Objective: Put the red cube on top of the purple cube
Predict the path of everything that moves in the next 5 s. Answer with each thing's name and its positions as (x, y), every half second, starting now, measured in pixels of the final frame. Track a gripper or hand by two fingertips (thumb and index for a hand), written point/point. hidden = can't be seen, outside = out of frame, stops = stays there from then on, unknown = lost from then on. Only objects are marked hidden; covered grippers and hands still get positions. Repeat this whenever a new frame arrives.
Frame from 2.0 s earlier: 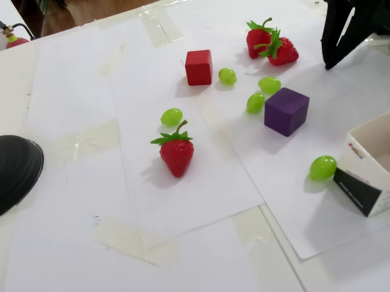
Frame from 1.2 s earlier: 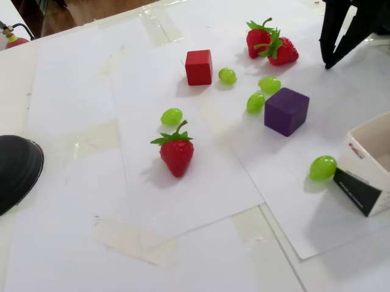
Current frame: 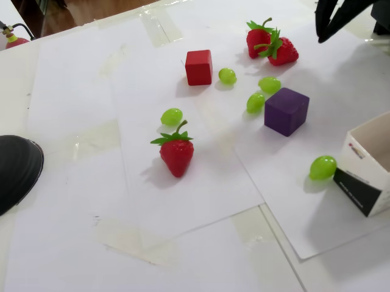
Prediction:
black robot gripper: (319, 39)/(321, 42) outside outside outside (197, 6)/(196, 17) (200, 15)/(200, 36) (199, 24)/(200, 55) (197, 35)/(199, 68) (195, 40)/(198, 73) (195, 51)/(198, 85) (196, 56)/(199, 88)

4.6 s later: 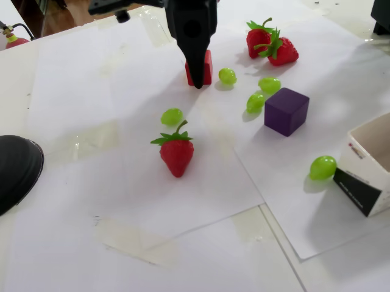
red cube: (199, 68) (199, 68) (199, 68) (204, 58) (217, 33) (239, 13) (271, 25) (293, 56) (290, 82) (287, 86) (285, 87)
green grape: (227, 76) (227, 76) (227, 76) (242, 76) (280, 77) (302, 92) (311, 105) stops
black robot gripper: (196, 54)/(199, 88) (196, 57)/(199, 88) (197, 60)/(200, 87) (200, 52)/(208, 76) (207, 25)/(226, 50) (225, 5)/(252, 32) (251, 21)/(287, 47) (270, 58)/(310, 78) (267, 81)/(305, 103) (264, 86)/(300, 108) (262, 87)/(300, 109)

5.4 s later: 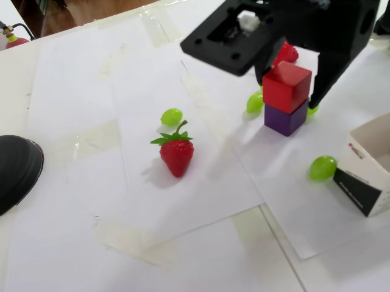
red cube: (287, 87) (287, 87) (287, 87) (287, 87) (320, 87) (337, 98) (256, 129) (224, 141) stops
purple cube: (286, 111) (286, 111) (286, 111) (286, 111) (314, 112) (352, 114) (344, 116) (341, 116) stops
green grape: (309, 107) (309, 107) (309, 107) (309, 107) (309, 107) hidden (374, 86) stops
black robot gripper: (261, 85)/(312, 108) (235, 54)/(313, 104) outside outside outside outside outside outside outside (219, 57)/(224, 63) (212, 79)/(229, 95)
human hand: outside outside outside outside (346, 114)/(278, 113) (368, 95)/(326, 108) (348, 40)/(289, 71) outside outside outside outside

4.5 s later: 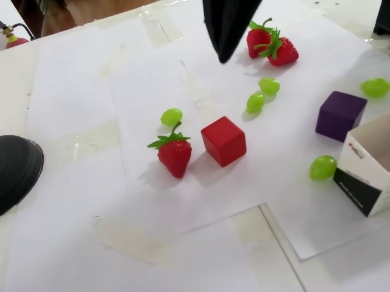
red cube: (224, 141) (224, 141) (224, 141) (224, 141) (223, 141) (229, 132) (259, 85) (290, 38) (318, 9) (335, 53) (345, 74)
black robot gripper: (219, 57)/(224, 63) (212, 79)/(229, 95) (204, 100)/(235, 127) (198, 119)/(238, 155) (199, 128)/(236, 161) (206, 125)/(240, 156) (235, 81)/(274, 105) (264, 36)/(307, 53) (291, 9)/(337, 21) (308, 57)/(353, 68) (317, 79)/(362, 91)

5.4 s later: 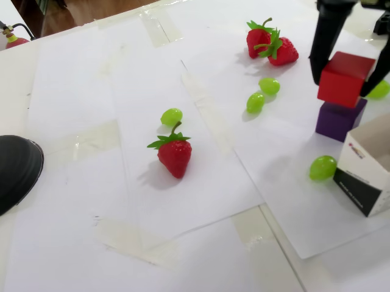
red cube: (346, 80) (351, 94) (351, 95) (351, 94) (350, 92) stops
black robot gripper: (317, 84)/(363, 96) (323, 97)/(368, 110) (323, 98)/(368, 111) (319, 98)/(368, 113) (309, 96)/(370, 117) (300, 94)/(372, 122) (292, 86)/(370, 124) outside outside outside outside

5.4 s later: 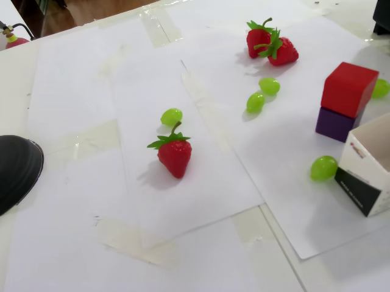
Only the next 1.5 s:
black robot gripper: outside (301, 25)/(303, 29) (293, 55)/(296, 58) (303, 60)/(305, 63)

